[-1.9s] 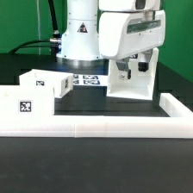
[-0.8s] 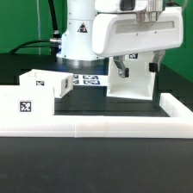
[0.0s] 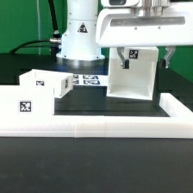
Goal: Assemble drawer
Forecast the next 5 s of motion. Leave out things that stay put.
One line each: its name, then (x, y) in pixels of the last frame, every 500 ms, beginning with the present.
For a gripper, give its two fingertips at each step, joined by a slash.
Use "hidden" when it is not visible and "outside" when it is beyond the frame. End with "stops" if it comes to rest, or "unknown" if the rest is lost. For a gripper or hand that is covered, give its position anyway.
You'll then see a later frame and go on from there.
white drawer housing: (133, 71) (133, 71) (133, 71) (133, 71) (133, 71) (131, 71) (131, 71) (127, 72) (127, 79) (127, 85) (128, 86)
gripper: (131, 66)/(162, 65) (140, 38)/(171, 38) (138, 42)/(169, 41) (139, 43)/(167, 44) (141, 53)/(168, 54) (150, 54)/(159, 54) (154, 54)/(155, 54) (150, 54)/(152, 54) (151, 59)/(153, 59) (154, 66)/(156, 66) (155, 66)/(157, 66)

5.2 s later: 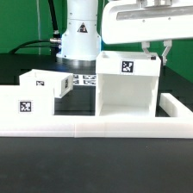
white drawer housing: (128, 86) (131, 84) (134, 83) (140, 82) (146, 83) (150, 86) (154, 89) stops
gripper: (156, 65)/(158, 65) (161, 66)/(164, 66) (160, 63)/(162, 63) (159, 62)/(161, 62) (160, 60)/(161, 60) (165, 66)/(167, 65) (169, 72)/(170, 72) (167, 71)/(174, 70) (156, 55)/(184, 47) (149, 50)/(180, 41) (115, 53)/(151, 47)

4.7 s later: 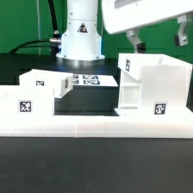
white drawer with knob: (26, 103) (26, 103) (26, 103) (26, 103) (26, 103) (26, 103) (26, 103) (26, 103) (27, 103) (29, 103) (31, 103)
gripper: (144, 52)/(177, 45) (115, 53)/(152, 48) (77, 58)/(113, 54) (42, 63)/(77, 59) (37, 70)/(72, 69) (34, 82)/(67, 81) (31, 95)/(64, 93) (31, 105)/(63, 103) (38, 105)/(59, 104) (50, 105)/(52, 105) (52, 101)/(54, 101)

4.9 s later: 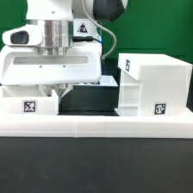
white drawer with knob: (29, 103) (36, 101) (43, 100) (57, 102) (68, 103) (68, 103) (67, 103) (67, 103) (84, 105) (100, 107) (108, 108)
gripper: (50, 104)/(52, 104) (53, 99)/(54, 99) (56, 99)/(57, 99) (57, 99)/(58, 99) (64, 101)/(65, 100) (66, 101)/(66, 100) (59, 101)/(59, 100) (61, 102)/(62, 101) (84, 104)/(84, 103) (88, 105)/(88, 104) (91, 105)/(91, 104)

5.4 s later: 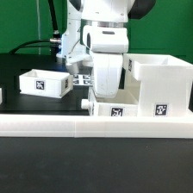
white drawer with knob: (114, 108) (115, 108) (118, 109) (122, 109) (122, 110) (122, 110) (122, 110) (122, 110) (122, 110) (125, 110) (131, 110)
gripper: (97, 104)/(97, 104) (98, 105)/(98, 104) (102, 105)/(102, 104) (106, 106)/(106, 105) (104, 110)/(101, 102) (107, 96)/(105, 87) (93, 88)/(92, 78) (75, 96)/(73, 85) (84, 105)/(81, 94) (88, 109)/(84, 98) (97, 112)/(95, 100)

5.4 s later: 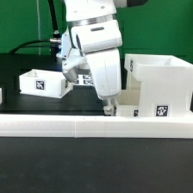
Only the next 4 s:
white drawer with knob: (135, 110) (141, 110) (150, 110) stops
gripper: (108, 112)/(102, 101) (112, 113)/(104, 102) (125, 115)/(116, 104) (111, 114)/(104, 103) (87, 100)/(85, 91) (69, 80)/(71, 74) (67, 78)/(74, 72) (63, 78)/(78, 72) (48, 70)/(74, 67)

